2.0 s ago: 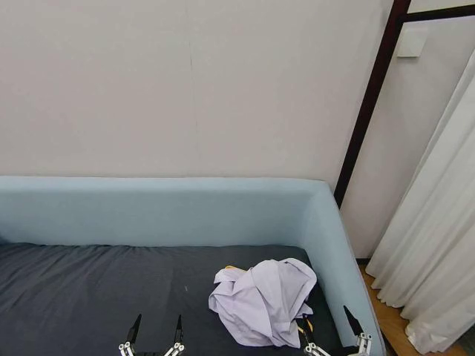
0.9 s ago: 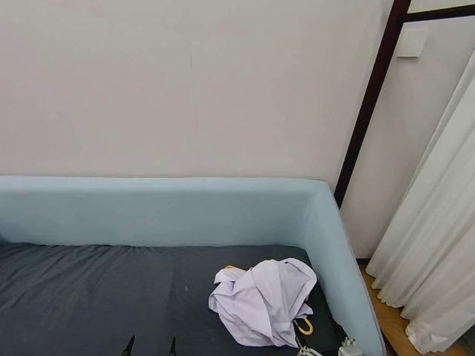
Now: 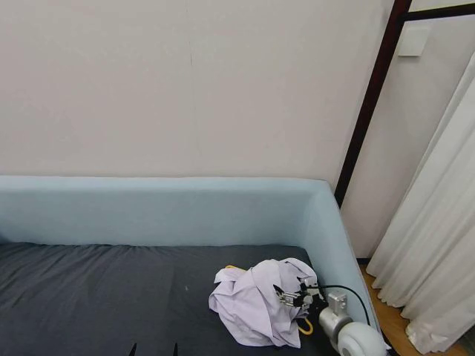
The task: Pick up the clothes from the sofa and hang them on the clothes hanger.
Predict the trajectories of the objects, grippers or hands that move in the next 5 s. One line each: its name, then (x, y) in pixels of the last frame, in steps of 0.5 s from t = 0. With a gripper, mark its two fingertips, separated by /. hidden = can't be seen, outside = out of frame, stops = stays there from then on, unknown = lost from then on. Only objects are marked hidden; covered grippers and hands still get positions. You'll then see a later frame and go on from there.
lavender shirt: (263, 302) (263, 302) (263, 302) (262, 296) (255, 261) (239, 209) (234, 263) (231, 306) stops
robot's left gripper: (136, 347)/(174, 346) (136, 345)/(173, 342) (137, 344)/(174, 341) (135, 342)/(172, 339) (135, 339)/(172, 335) (124, 337)/(162, 330) (125, 338)/(162, 331) (127, 337)/(165, 331) (129, 339)/(166, 334) (130, 337)/(167, 332) (129, 342)/(167, 339)
robot's right gripper: (298, 278)/(277, 285) (286, 280)/(272, 283) (279, 283)/(276, 283) (277, 268)/(277, 268) (264, 199)/(264, 200) (250, 99)/(250, 99) (254, 207)/(254, 207) outside (260, 355)/outside (277, 315)/(261, 330) (296, 267)/(276, 270)

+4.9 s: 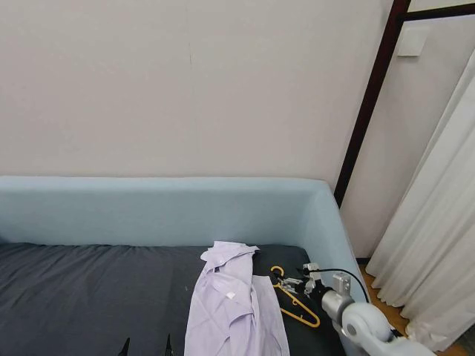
lavender shirt: (233, 307) (233, 307) (233, 307) (233, 307) (233, 305) (234, 292) (233, 268) (227, 276) stops
robot's left gripper: (129, 341)/(167, 337) (133, 346)/(171, 344) (131, 350)/(169, 346) (125, 349)/(164, 344) (126, 346)/(164, 341) (115, 328)/(154, 322) (105, 312)/(143, 303) (131, 262)/(160, 265) (152, 242)/(172, 249) (184, 248)/(200, 256) (202, 252)/(210, 254)
robot's right gripper: (297, 270)/(276, 273) (283, 273)/(266, 279) (278, 279)/(265, 284) (265, 278)/(261, 280) (263, 275)/(263, 275) (255, 214)/(254, 214) (237, 139)/(237, 139) (248, 181)/(248, 181) (238, 178)/(238, 178) (241, 174)/(241, 174) (240, 173)/(240, 173)

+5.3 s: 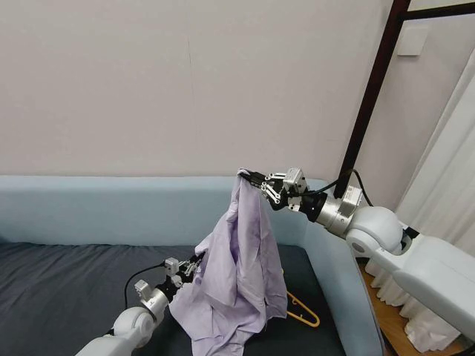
lavender shirt: (231, 275) (234, 277) (234, 246) (245, 204) (227, 206) (208, 258) (204, 287) (204, 302) (204, 306) stops
robot's left gripper: (202, 253)/(204, 253) (193, 242)/(193, 242) (184, 162)/(184, 162) (196, 114)/(196, 114) (142, 145)/(143, 145) (128, 155)/(128, 155) (141, 202)/(141, 202) (171, 233)/(171, 233) (176, 240)/(176, 240) (181, 245)/(182, 245) (184, 250)/(184, 250)
robot's right gripper: (244, 174)/(244, 174) (256, 177)/(256, 177) (294, 167)/(294, 167) (310, 109)/(309, 110) (282, 122)/(282, 122) (271, 137)/(271, 137) (251, 199)/(251, 199) (251, 228)/(251, 228) (266, 235)/(260, 238) (293, 270)/(277, 279) (293, 281)/(276, 292)

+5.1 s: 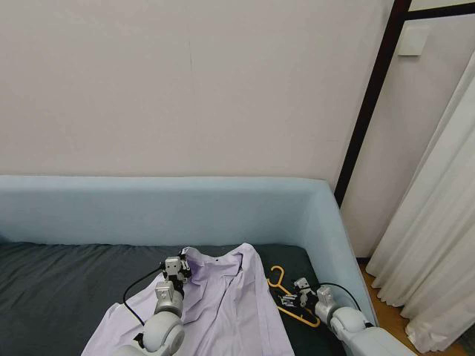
lavender shirt: (204, 310) (204, 310) (204, 310) (204, 310) (204, 310) (203, 310) (200, 310) (200, 310) (201, 309) (199, 307) (198, 302)
yellow clothes hanger: (272, 294) (272, 295) (279, 287) (287, 265) (279, 251) (247, 273) (234, 278) (233, 282) (220, 272) (207, 266) (205, 253)
robot's left gripper: (183, 251)/(183, 251) (183, 251)/(183, 251) (180, 249)/(180, 249) (179, 249)/(179, 249) (177, 244)/(177, 244) (178, 244)/(179, 244) (170, 247)/(170, 247) (167, 245)/(167, 245) (178, 247)/(179, 247) (193, 242)/(193, 242) (192, 255)/(192, 255)
robot's right gripper: (292, 281)/(277, 290) (290, 291)/(284, 295) (290, 293)/(289, 294) (312, 254)/(311, 255) (299, 259)/(298, 260) (275, 278)/(275, 279) (260, 277)/(259, 278) (263, 281)/(262, 282) (247, 272)/(246, 273) (233, 261)/(233, 262) (229, 244)/(228, 245)

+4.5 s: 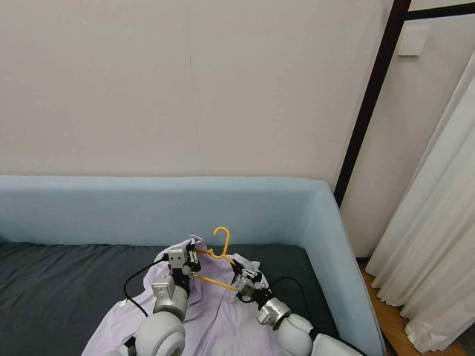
lavender shirt: (199, 307) (198, 302) (197, 296) stops
yellow clothes hanger: (207, 266) (205, 253) (202, 239) (205, 235) (209, 232) (213, 230) (213, 230) (214, 229) (213, 230) (211, 232) (206, 229)
robot's left gripper: (193, 242)/(193, 242) (192, 255)/(192, 255) (192, 263)/(192, 263) (184, 273)/(190, 273) (161, 254)/(186, 257) (153, 190)/(179, 203) (180, 195)/(190, 213) (193, 212)/(197, 227) (195, 233)/(195, 241) (196, 238)/(197, 240) (192, 234)/(192, 236)
robot's right gripper: (233, 261)/(233, 262) (229, 244)/(228, 245) (221, 233)/(221, 234) (219, 233)/(218, 234) (230, 226)/(229, 227) (234, 224)/(233, 224) (237, 221)/(236, 222) (235, 223)/(234, 225) (236, 223)/(235, 224) (232, 224)/(231, 225) (236, 220)/(229, 229)

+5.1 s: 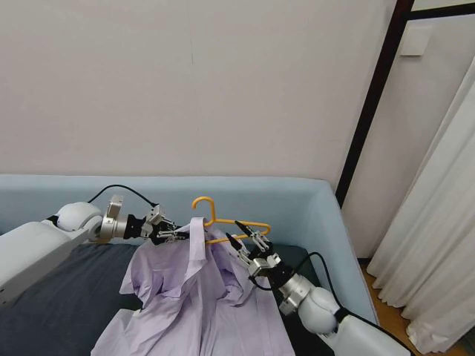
lavender shirt: (195, 295) (195, 296) (195, 297) (195, 298) (193, 299) (194, 301) (197, 295) (194, 282) (209, 260) (221, 224) (236, 187)
yellow clothes hanger: (206, 228) (208, 233) (208, 235) (206, 237) (203, 239) (196, 248) (185, 252) (185, 238) (206, 200) (224, 155) (244, 118)
robot's left gripper: (192, 233)/(193, 235) (195, 236)/(195, 238) (193, 239)/(193, 241) (191, 240)/(191, 242) (189, 244)/(189, 246) (181, 253)/(181, 255) (168, 256)/(168, 258) (163, 249)/(163, 251) (190, 208)/(191, 210) (200, 151)/(201, 153) (218, 124)/(219, 126)
robot's right gripper: (239, 225)/(230, 236) (278, 266)/(260, 284) (277, 259)/(259, 273) (273, 260)/(261, 268) (258, 266)/(257, 267) (261, 256)/(261, 256) (273, 222)/(273, 222) (268, 199)/(268, 199) (245, 195)/(245, 195) (253, 199)/(253, 199) (269, 172)/(269, 172)

